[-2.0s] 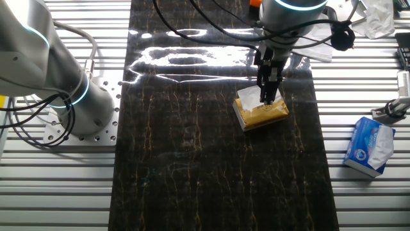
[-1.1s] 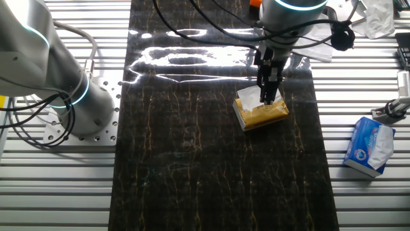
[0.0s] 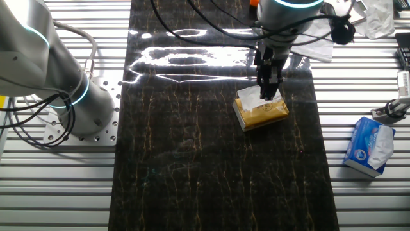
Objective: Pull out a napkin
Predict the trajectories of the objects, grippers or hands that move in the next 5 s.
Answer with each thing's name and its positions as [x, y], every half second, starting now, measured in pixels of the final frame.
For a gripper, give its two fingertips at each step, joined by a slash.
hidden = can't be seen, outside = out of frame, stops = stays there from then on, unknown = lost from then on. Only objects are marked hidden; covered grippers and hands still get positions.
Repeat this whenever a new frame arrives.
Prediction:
gripper: [260, 69]/[265, 98] [260, 79]/[263, 92] [262, 86]/[262, 86] [262, 87]/[262, 87] [262, 88]/[262, 88] [260, 84]/[260, 84] [254, 88]/[254, 88] [251, 86]/[254, 92] [250, 81]/[255, 92] [257, 83]/[259, 88] [259, 85]/[259, 85]

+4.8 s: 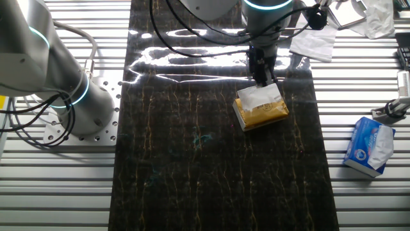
gripper: [259, 86]/[259, 86] [258, 84]/[261, 87] [255, 75]/[263, 89] [253, 76]/[261, 89] [249, 77]/[258, 90] [249, 78]/[257, 91] [249, 81]/[255, 90] [249, 82]/[255, 90] [249, 84]/[255, 92] stops

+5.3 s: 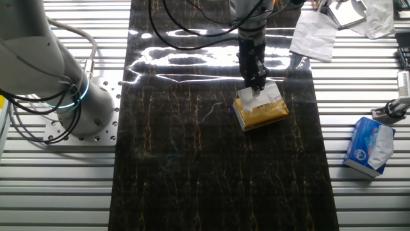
gripper: [249, 87]/[255, 95] [250, 88]/[255, 95] [251, 92]/[255, 95] [252, 93]/[255, 97] [252, 95]/[255, 98] [253, 95]/[255, 98] [254, 96]/[254, 96] [254, 96]/[254, 96] stops

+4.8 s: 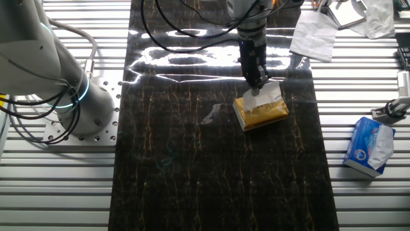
white napkin: [261, 96] [261, 95] [259, 94] [258, 93] [258, 92] [257, 91] [256, 90] [256, 90] [254, 88] stops
gripper: [255, 93]/[255, 93] [255, 93]/[255, 93] [254, 91]/[254, 91] [251, 89]/[251, 89] [251, 86]/[251, 86] [250, 84]/[250, 84] [248, 82]/[248, 82] [247, 80]/[247, 80] [244, 78]/[244, 78] stops

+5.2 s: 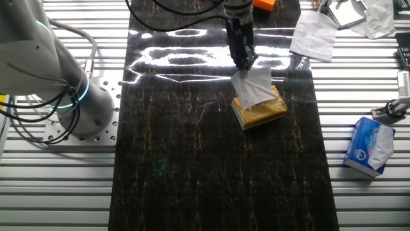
white napkin: [252, 87] [252, 87] [252, 87] [252, 87] [252, 87] [252, 84] [251, 80] [248, 73] [247, 68] [247, 64] [247, 56]
yellow tissue pack: [259, 108] [259, 108] [259, 108] [259, 108] [259, 107] [257, 105] [254, 102] [250, 96] [247, 91] [245, 86] [243, 85]
gripper: [243, 76]/[243, 76] [243, 76]/[243, 76] [243, 76]/[243, 76] [243, 76]/[243, 76] [243, 77]/[243, 77] [244, 73]/[244, 73] [245, 66]/[245, 66] [246, 57]/[246, 57] [246, 54]/[246, 54] [246, 50]/[246, 50] [245, 41]/[245, 41]

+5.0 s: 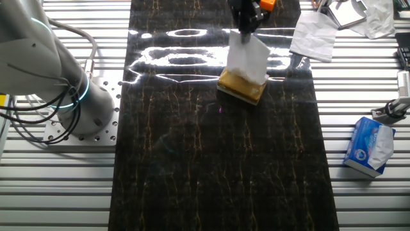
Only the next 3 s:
gripper: [245, 41]/[245, 41] [243, 34]/[243, 34] stops

